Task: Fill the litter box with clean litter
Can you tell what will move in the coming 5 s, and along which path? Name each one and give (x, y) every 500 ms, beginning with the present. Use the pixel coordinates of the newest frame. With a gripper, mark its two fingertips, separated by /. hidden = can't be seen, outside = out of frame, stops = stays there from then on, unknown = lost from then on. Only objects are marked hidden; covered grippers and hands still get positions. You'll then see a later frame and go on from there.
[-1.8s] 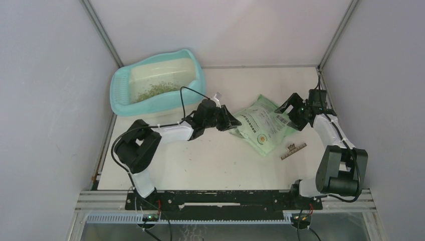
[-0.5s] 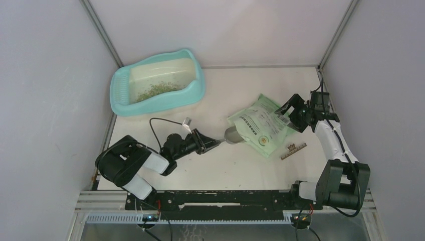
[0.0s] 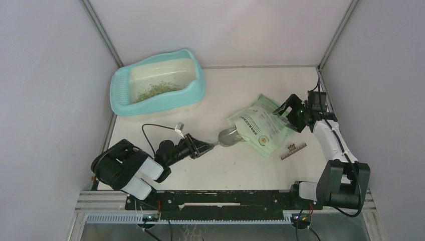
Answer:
metal scoop: (223, 139) (224, 131) (219, 131) (197, 99) (167, 72) hidden hidden hidden (191, 108) (187, 115) (184, 121)
robot's left gripper: (213, 146)/(214, 145) (213, 138)/(214, 137) (204, 141)/(204, 140) (184, 116)/(185, 115) (159, 75)/(161, 73) (144, 78)/(148, 78) (158, 74)/(161, 75) (169, 71)/(172, 72) (191, 123)/(194, 122) (184, 128)/(186, 127) (171, 134)/(175, 130)
robot's right gripper: (274, 113)/(285, 124) (274, 113)/(286, 124) (274, 113)/(285, 124) (271, 113)/(283, 124) (270, 113)/(282, 124) (266, 115)/(278, 125) (264, 116)/(274, 126) (263, 116)/(273, 126) (262, 116)/(274, 125) (258, 116)/(271, 125) (254, 117)/(267, 125)

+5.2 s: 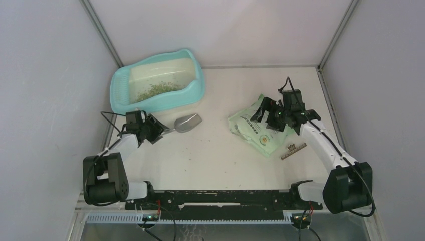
green litter bag: (264, 125) (264, 125) (264, 125) (264, 125) (264, 123) (266, 119) (258, 107) (249, 106) (242, 115) (248, 127) (248, 137)
robot's left gripper: (162, 136)/(168, 129) (155, 133)/(166, 121) (161, 129)/(172, 119) (164, 131)/(176, 122) (166, 133)/(178, 124) (167, 134)/(179, 125) (167, 135)/(179, 126) (166, 134)/(178, 125) (164, 133)/(176, 125) (178, 135)/(189, 131) (182, 135)/(193, 131)
robot's right gripper: (252, 120)/(266, 126) (254, 126)/(271, 130) (262, 143)/(276, 153) (264, 141)/(271, 155) (264, 140)/(266, 148) (268, 139)/(268, 139) (267, 108)/(267, 108) (261, 100)/(261, 100) (252, 105)/(252, 105) (262, 116)/(262, 116) (269, 117)/(270, 122)

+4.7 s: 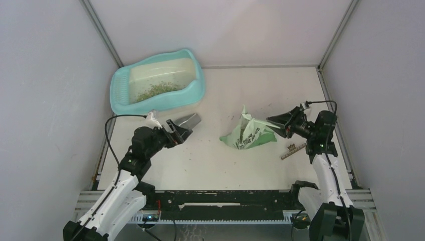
green litter bag: (248, 132) (248, 141) (249, 151) (249, 154) (248, 148) (246, 141) (245, 134) (245, 132) (245, 132) (245, 134) (247, 138)
robot's left gripper: (180, 134)/(191, 131) (185, 138)/(197, 135) (189, 142)/(200, 141) (188, 145)/(199, 144) (187, 147)/(197, 145) (180, 149)/(193, 146) (178, 150)/(191, 147) (189, 132)/(204, 130) (206, 111)/(222, 110) (203, 111)/(216, 110) (201, 119)/(213, 118)
robot's right gripper: (266, 118)/(266, 123) (267, 122)/(270, 129) (267, 142)/(270, 153) (269, 156)/(269, 156) (262, 134)/(262, 134) (246, 92)/(246, 92) (271, 116)/(274, 122) (276, 122)/(281, 129) (266, 112)/(274, 117) (238, 119)/(245, 120) (244, 149)/(251, 148)

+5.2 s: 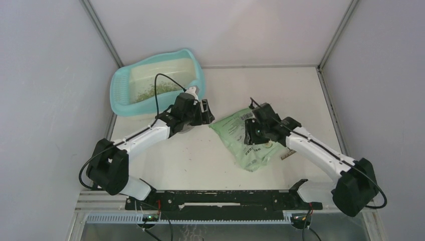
green litter bag: (247, 139) (247, 139) (247, 140) (245, 146) (244, 148) (244, 148) (244, 149) (242, 150) (239, 153) stops
robot's left gripper: (201, 120)/(214, 118) (199, 118)/(212, 116) (195, 122)/(208, 121) (192, 124)/(206, 122) (191, 125)/(205, 123) (187, 126)/(201, 124) (187, 126)/(200, 124) (185, 128)/(199, 126) (185, 131)/(198, 129) stops
robot's right gripper: (245, 142)/(252, 141) (236, 136)/(236, 136) (230, 144)/(230, 144) (224, 152)/(224, 152) (214, 157)/(214, 157) (215, 148)/(215, 148) (223, 147)/(223, 147) (216, 152)/(216, 152) (211, 154)/(211, 154) (207, 156)/(210, 155) (215, 149)/(220, 146)

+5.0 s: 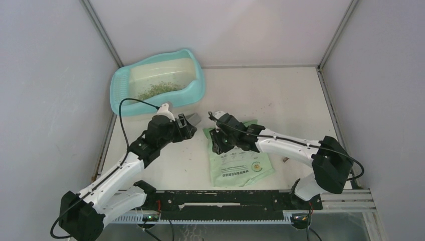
green litter bag: (238, 154) (238, 154) (238, 154) (238, 154) (238, 154) (238, 154) (237, 152) (233, 144) (230, 140) stops
robot's left gripper: (183, 131)/(195, 128) (189, 135)/(202, 134) (201, 151)/(214, 150) (210, 157)/(214, 156) (221, 150)/(226, 150) (222, 148)/(226, 148) (219, 147)/(223, 146) (212, 137)/(216, 136) (207, 137)/(212, 135) (214, 149)/(219, 148) (209, 153)/(215, 152)
robot's right gripper: (213, 150)/(219, 147) (229, 148)/(235, 146) (231, 160)/(237, 158) (227, 174)/(233, 172) (242, 150)/(251, 150) (246, 144)/(253, 144) (245, 143)/(251, 143) (241, 136)/(248, 135) (240, 132)/(247, 132) (238, 150)/(245, 149) (244, 154)/(252, 153)

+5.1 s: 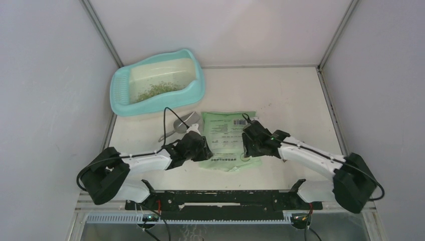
robot's left gripper: (206, 155)/(212, 154) (198, 158)/(204, 157) (194, 159)/(206, 157) (193, 161)/(208, 159) (199, 163)/(214, 160) (210, 160)/(218, 158) (211, 162)/(213, 162) (209, 163)/(210, 163) (210, 160)/(210, 160) (211, 154)/(211, 154) (213, 154)/(213, 154)
robot's right gripper: (246, 153)/(256, 152) (251, 164)/(264, 165) (248, 167)/(261, 173) (251, 169)/(258, 177) (252, 167)/(259, 175) (259, 164)/(265, 172) (259, 165)/(265, 172) (253, 161)/(260, 164) (249, 163)/(257, 164) (246, 166)/(254, 165) (239, 172)/(248, 170)

